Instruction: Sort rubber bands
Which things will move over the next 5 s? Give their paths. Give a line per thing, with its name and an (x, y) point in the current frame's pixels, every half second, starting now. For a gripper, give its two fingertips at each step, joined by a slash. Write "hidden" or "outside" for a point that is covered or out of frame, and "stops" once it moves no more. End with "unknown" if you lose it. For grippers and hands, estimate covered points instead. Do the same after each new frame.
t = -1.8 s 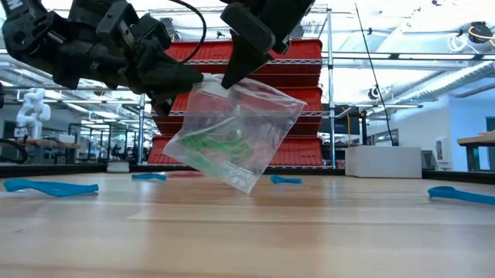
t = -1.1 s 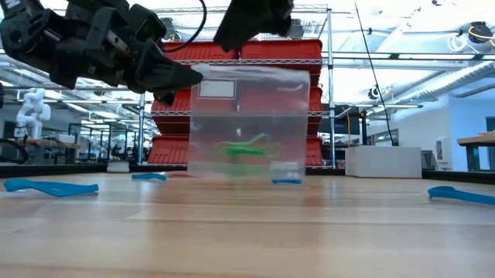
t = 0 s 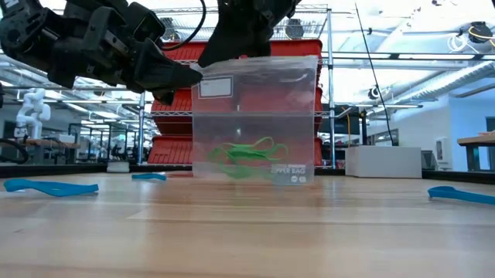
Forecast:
clear zipper bag with green rubber bands: (254, 122) (235, 132) (230, 134) (233, 133) (237, 132) stops
robot's right gripper: (200, 65)/(202, 67) (219, 78)/(220, 78) (274, 95)/(274, 95) (314, 107)/(314, 107) (311, 68)/(312, 73) (286, 77)/(287, 80) (293, 86)/(293, 88) (308, 92)/(308, 92) (296, 88)/(295, 89) (287, 85)/(286, 86) (299, 91)/(299, 91)

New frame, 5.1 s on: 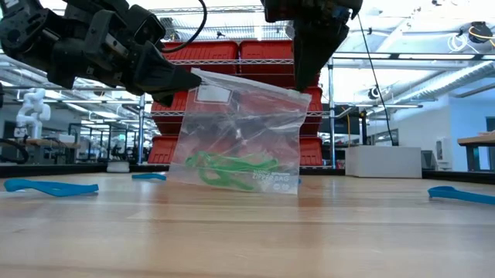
clear zipper bag with green rubber bands: (239, 132) (240, 132) (250, 133) (296, 135) (376, 145) (412, 170) (414, 183) stops
blue rubber band: (51, 187) (51, 187) (51, 187) (51, 187) (51, 187) (51, 187) (51, 187) (51, 187) (96, 183) (221, 177) (317, 182)
blue rubber band: (286, 180) (286, 180) (286, 180) (286, 180) (296, 179) (303, 178) stops
robot's left gripper: (199, 82)/(199, 82) (199, 82)/(199, 82) (199, 84)/(199, 84) (204, 90)/(200, 83) (205, 92)/(200, 83) (199, 86)/(188, 81) (130, 124)/(127, 124) (96, 155)/(86, 152) (105, 199)/(102, 202) (237, 160)/(238, 160) (339, 147)/(341, 147)
robot's right gripper: (299, 91)/(299, 91) (258, 72)/(260, 78) (268, 105)/(268, 105) (320, 108)/(320, 108) (402, 122)/(402, 122) (439, 150)/(445, 148) (407, 128)/(415, 128) (368, 87)/(374, 100) (368, 78)/(372, 91) (356, 63)/(358, 77) (339, 79)/(344, 90)

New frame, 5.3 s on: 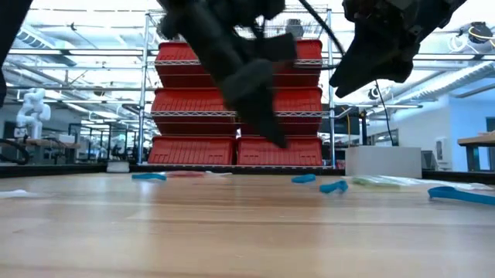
blue rubber band: (149, 177) (149, 177) (149, 177) (151, 177) (155, 177) (159, 177) (169, 176) (207, 174) (219, 152) (202, 118) (186, 83)
robot's left gripper: (281, 141)/(282, 142) (157, 133)/(150, 141) (150, 162)/(146, 169) (164, 176)/(163, 178) (215, 159)/(215, 159) (175, 161)/(174, 162) (173, 180)/(170, 183) (220, 158)/(220, 158) (287, 170)/(287, 170) (299, 152)/(299, 152) (211, 89)/(211, 89)
robot's right gripper: (331, 84)/(337, 94) (327, 107)/(332, 111) (306, 96)/(313, 106) (304, 92)/(310, 102) (321, 84)/(324, 96) (321, 82)/(328, 98) (315, 74)/(323, 94) (318, 77)/(323, 92) (329, 94)/(330, 98) stops

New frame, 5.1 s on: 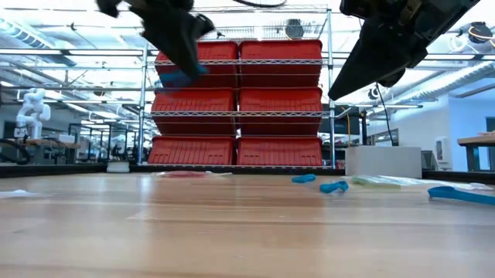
blue rubber band: (183, 76) (210, 121) (249, 166) (262, 180) stops
empty clear zipper bag: (14, 194) (14, 194) (14, 194) (14, 194) (14, 194) (39, 193) (64, 192) (89, 192) (180, 189) (196, 188) (194, 188)
robot's left gripper: (195, 78)/(195, 78) (236, 111)/(235, 111) (270, 154)/(269, 156) (242, 130)/(236, 131) (115, 95)/(114, 95) outside outside (131, 194)/(131, 194) (200, 191)/(200, 191) (209, 124)/(209, 124) outside
robot's right gripper: (330, 96)/(330, 96) (329, 95)/(329, 95) (330, 95)/(330, 95) (332, 97)/(332, 97) (331, 97)/(331, 97) (330, 105)/(330, 105) (329, 102)/(329, 103) (327, 101)/(327, 101) (327, 101)/(327, 101) (312, 84)/(311, 88) (276, 162)/(272, 155)

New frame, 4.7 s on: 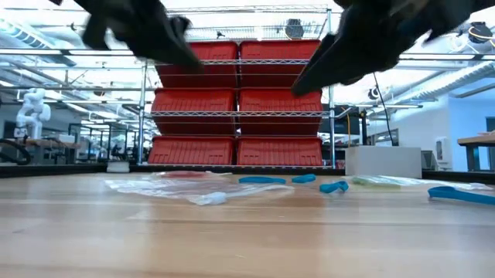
empty clear zipper bag: (195, 188) (194, 188) (191, 187) (199, 139) (210, 101) (212, 97) (212, 99) (213, 100) (229, 98) (231, 101) (211, 95)
robot's left gripper: (201, 74)/(201, 74) outside outside outside (151, 34)/(143, 28) (174, 56)/(165, 46) (181, 41)/(179, 38) (179, 38)/(179, 38) (189, 34)/(189, 34) (189, 31)/(189, 31) (190, 30)/(190, 30)
robot's right gripper: (296, 90)/(294, 92) (264, 184)/(257, 164) (232, 200)/(226, 188) (196, 108)/(196, 108) (226, 38)/(226, 38) (222, 41)/(222, 41) (223, 42)/(223, 42) (228, 37)/(228, 37) (196, 19)/(204, 27) (192, 19)/(199, 26) (206, 26)/(207, 27)

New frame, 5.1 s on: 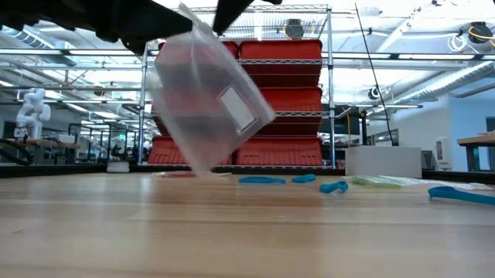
empty clear zipper bag: (207, 93) (213, 92) (220, 91) (213, 89) (217, 90) (222, 84) (218, 73) (215, 62) (213, 60) (213, 60) (213, 65)
robot's left gripper: (190, 26)/(190, 26) (186, 25)/(186, 25) (186, 25)/(186, 25) (187, 23)/(187, 23) (187, 23)/(187, 23) (186, 18)/(186, 18) outside outside outside outside outside
robot's right gripper: (217, 31)/(217, 31) (239, 7)/(240, 8) (201, 6)/(211, 15) (203, 17)/(203, 17) (197, 15)/(206, 24) (206, 20)/(207, 21) (247, 32)/(248, 32) (289, 32)/(289, 32) outside/(281, 0) outside outside

